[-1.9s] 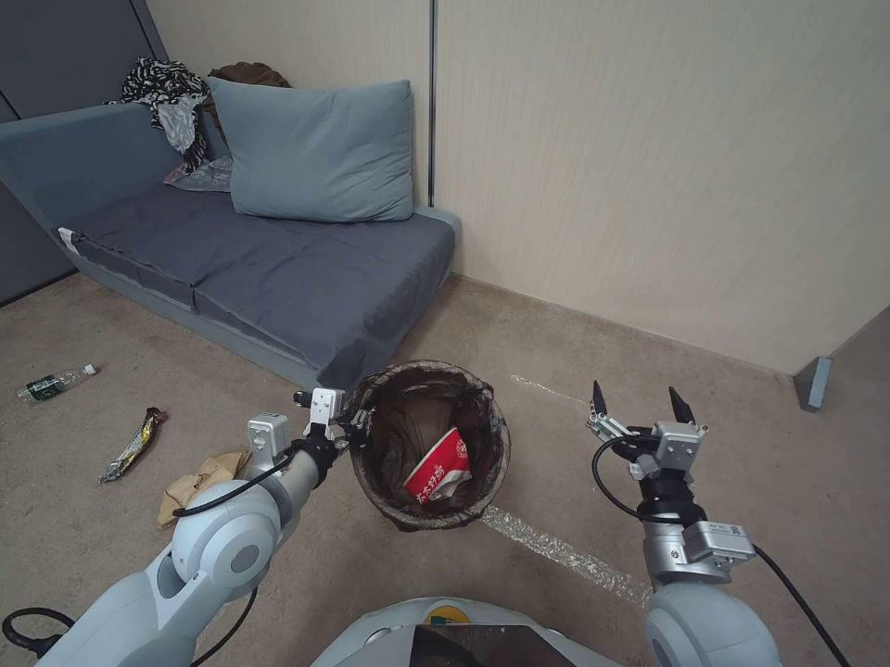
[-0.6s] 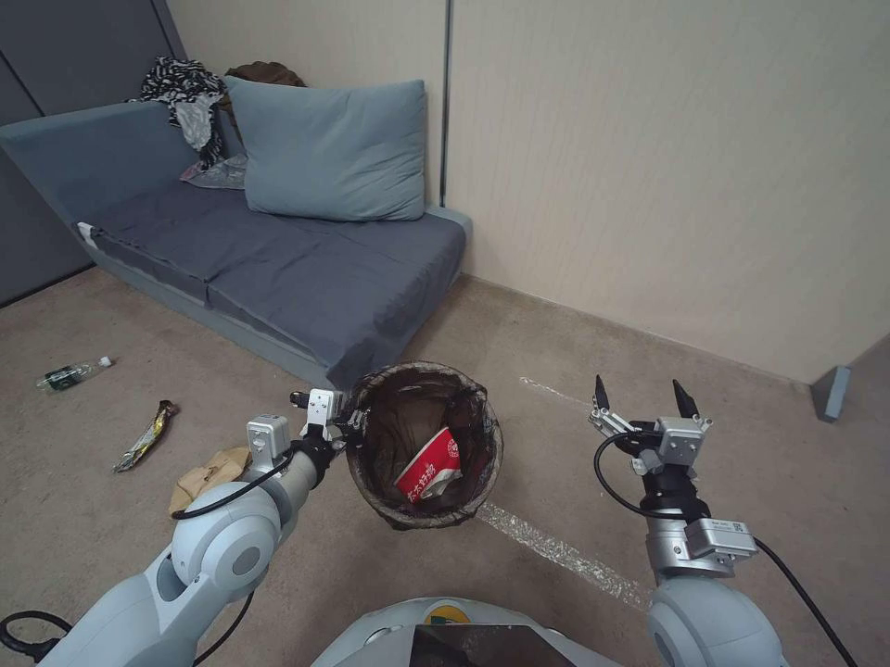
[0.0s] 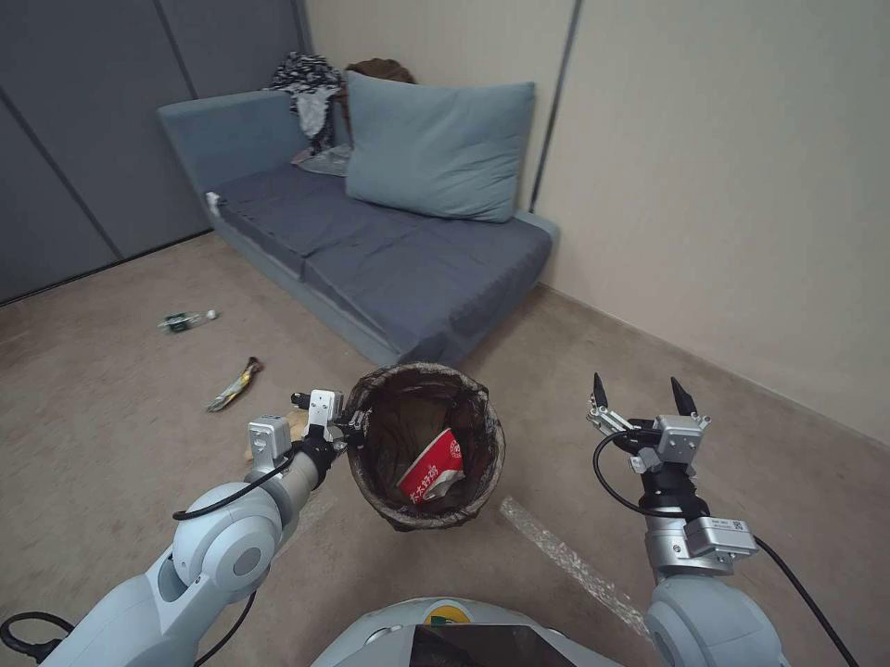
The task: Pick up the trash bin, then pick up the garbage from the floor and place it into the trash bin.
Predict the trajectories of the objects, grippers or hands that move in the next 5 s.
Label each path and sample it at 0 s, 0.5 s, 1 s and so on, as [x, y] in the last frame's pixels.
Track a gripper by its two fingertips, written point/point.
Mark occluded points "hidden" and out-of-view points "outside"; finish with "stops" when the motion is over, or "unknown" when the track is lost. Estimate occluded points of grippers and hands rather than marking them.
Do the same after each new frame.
trash bin with black liner: [426, 446] [426, 447] [426, 446] [425, 444] [424, 441] [421, 439] [416, 437] stops
red paper noodle bowl: [434, 468] [434, 470] [434, 469] [433, 466] [432, 463] [429, 461] [424, 458] stops
brown paper bag: [284, 436] hidden hidden hidden hidden [509, 403] [508, 403] [509, 408] [513, 430] [519, 460] [521, 474]
yellow snack wrapper: [235, 385] [317, 353] [389, 341] [437, 337] [469, 338] [488, 339] [488, 339] [489, 342] [492, 358] [495, 379] [498, 388]
robot's right gripper: [672, 382]/[599, 377] [670, 381]/[597, 376] [671, 380]/[597, 375] [668, 380]/[596, 376] [667, 381]/[595, 376] [672, 378]/[599, 371] [663, 372]/[592, 366] [658, 369]/[588, 363] stops

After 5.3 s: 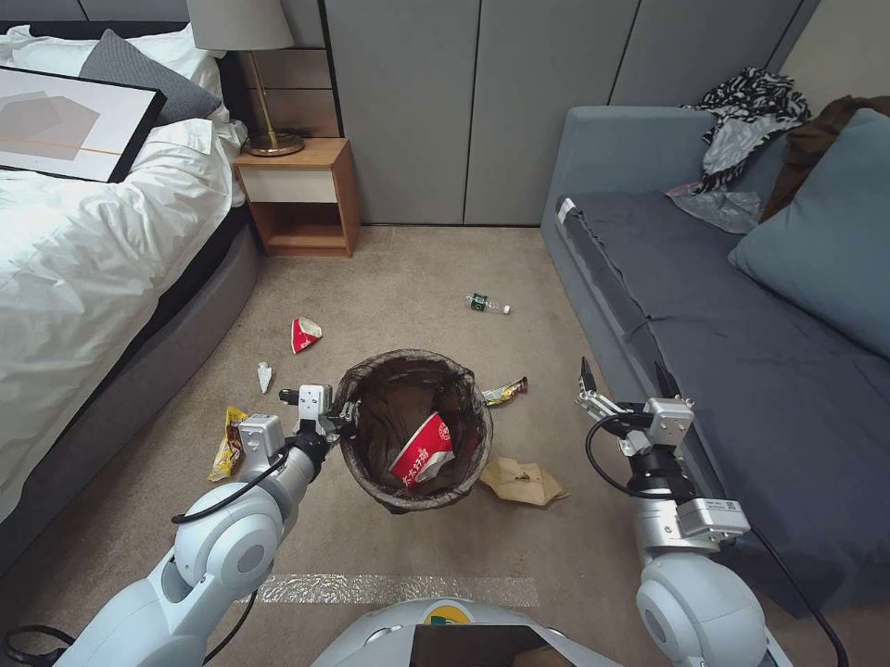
trash bin with black liner: [414, 431] [412, 428] [411, 425] [414, 423] [414, 421] [414, 420] [413, 420] [412, 419] [412, 416] stops
red paper noodle bowl: [424, 450] [420, 448] [418, 445] [421, 443] [421, 442] [421, 441] [420, 440] [419, 439] [419, 437] stops
robot's left gripper: [364, 388]/[367, 388] [360, 385]/[363, 385] [359, 383]/[362, 383] [362, 380]/[365, 380] [363, 377]/[366, 377] [364, 377]/[367, 377] [363, 378]/[366, 378] [362, 377]/[365, 377] [361, 374]/[364, 374] stops
robot's right gripper: [656, 365]/[587, 360] [639, 359]/[572, 365] [592, 358]/[540, 374] [573, 395]/[534, 422] [558, 434]/[526, 463] [550, 450]/[521, 480] [547, 466]/[518, 494] [555, 470]/[525, 496] [555, 466]/[526, 491] [550, 469]/[521, 493] [537, 473]/[523, 484]

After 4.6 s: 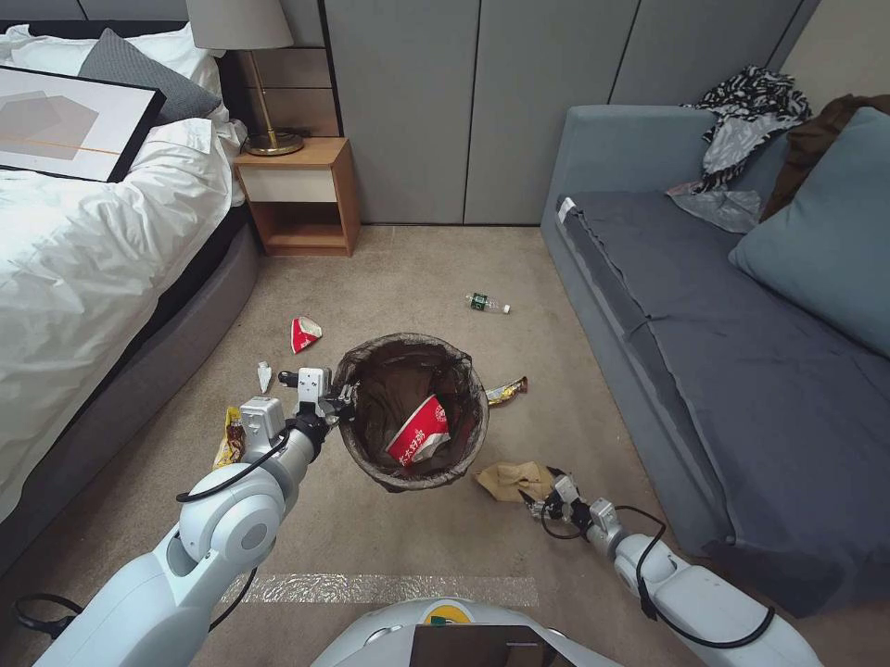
brown paper bag: [519, 482] [510, 475] [510, 460] [509, 445] [517, 410] [535, 340] [527, 287] [482, 273] [439, 319] [405, 371] [406, 390]
robot's right gripper: [548, 470]/[521, 492] [535, 474]/[525, 483] [531, 479]/[530, 479] [528, 471]/[528, 471] [530, 430]/[530, 430] [539, 408]/[539, 408] [563, 330]/[563, 330] [524, 279]/[524, 280] [467, 353]/[466, 353] [442, 389]/[441, 389] [440, 385]/[433, 393]

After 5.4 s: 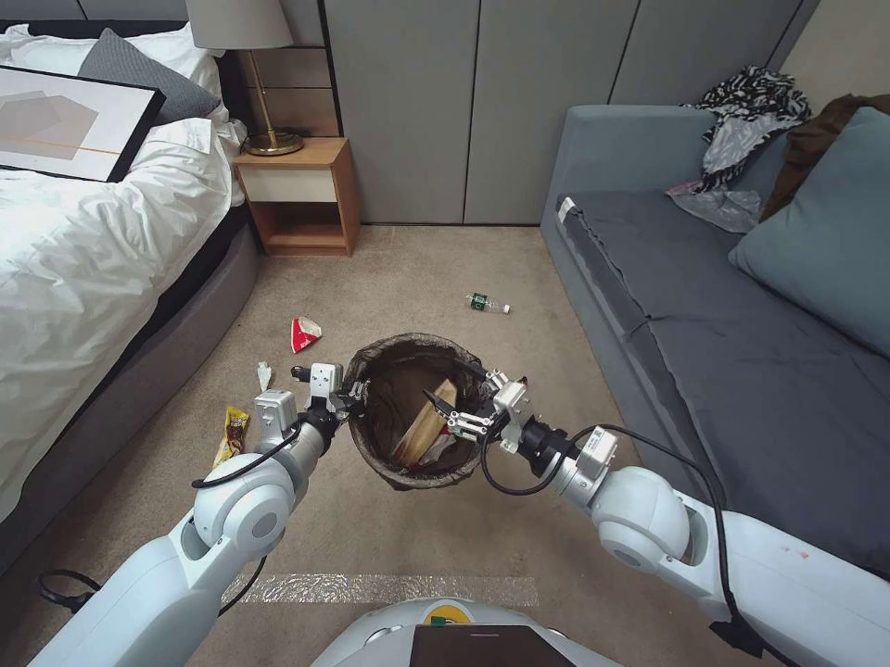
trash bin with black liner: [419, 411] [415, 410] [411, 409] [405, 412] stops
yellow snack wrapper: [499, 393] [499, 393] [499, 393] [499, 393] [499, 393] [501, 397] [503, 431] [508, 463] [513, 493] stops
robot's left gripper: [373, 366]/[376, 366] [368, 367]/[371, 367] [362, 372]/[364, 372] [353, 375]/[356, 375] stops
robot's right gripper: [455, 371]/[427, 401] [512, 312]/[462, 343] [633, 336]/[568, 339] [661, 382]/[590, 376] [655, 388]/[584, 382] [653, 386]/[583, 380] [655, 382]/[584, 376] [656, 380]/[586, 374] [661, 375]/[589, 369] [629, 387]/[567, 382] [577, 411]/[524, 413]

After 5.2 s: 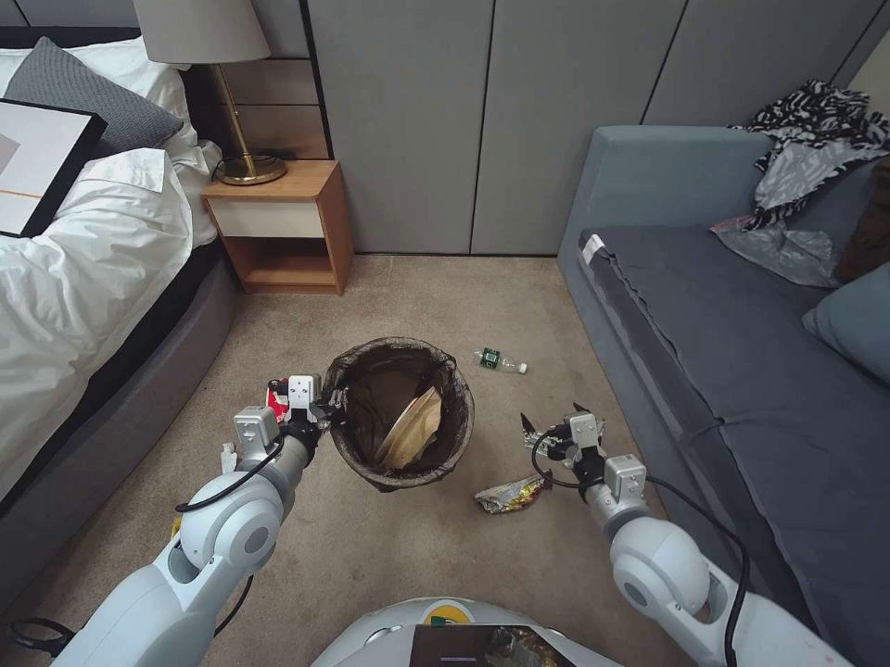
robot's right gripper: [574, 405]/[523, 414] [564, 421]/[517, 432] [555, 445]/[509, 454] [544, 466]/[499, 472] [540, 479]/[496, 477] [540, 476]/[497, 469] [550, 481]/[507, 471] [545, 487]/[503, 474] [543, 488]/[502, 474] [541, 486]/[515, 478] [530, 490]/[515, 485]

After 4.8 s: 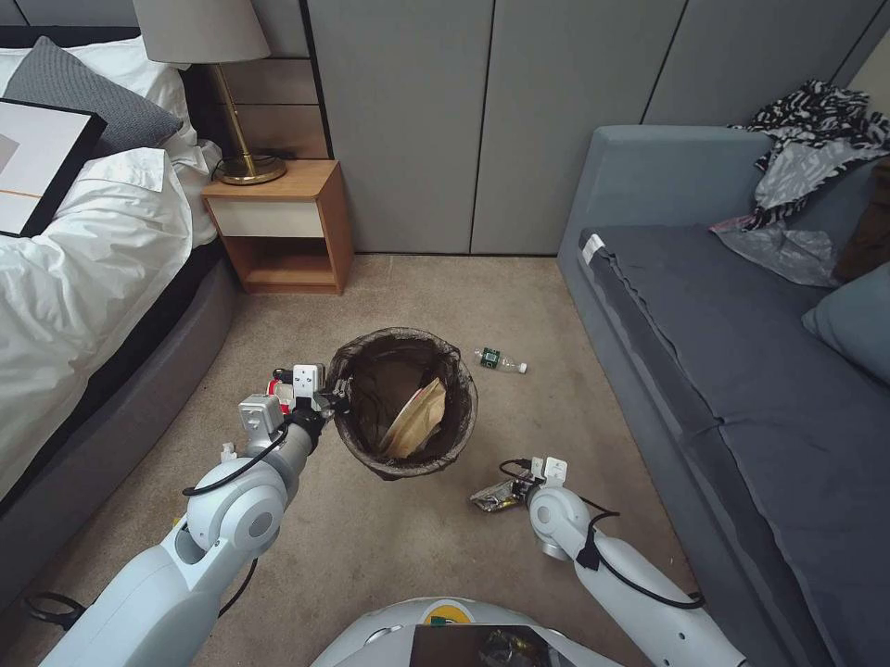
yellow snack wrapper: [509, 492] [508, 490] [508, 488] [510, 467] [518, 398] [525, 321] [503, 312] [459, 352] [425, 379] [405, 384] [402, 385]
robot's right gripper: [531, 488]/[515, 483] [527, 490]/[517, 486] [521, 484]/[521, 484] [525, 471]/[525, 471] [533, 416]/[533, 416] [553, 301]/[553, 301] [522, 278]/[521, 278] [475, 320]/[475, 320] [443, 360]/[443, 360] [423, 357]/[423, 357] [422, 363]/[418, 366]

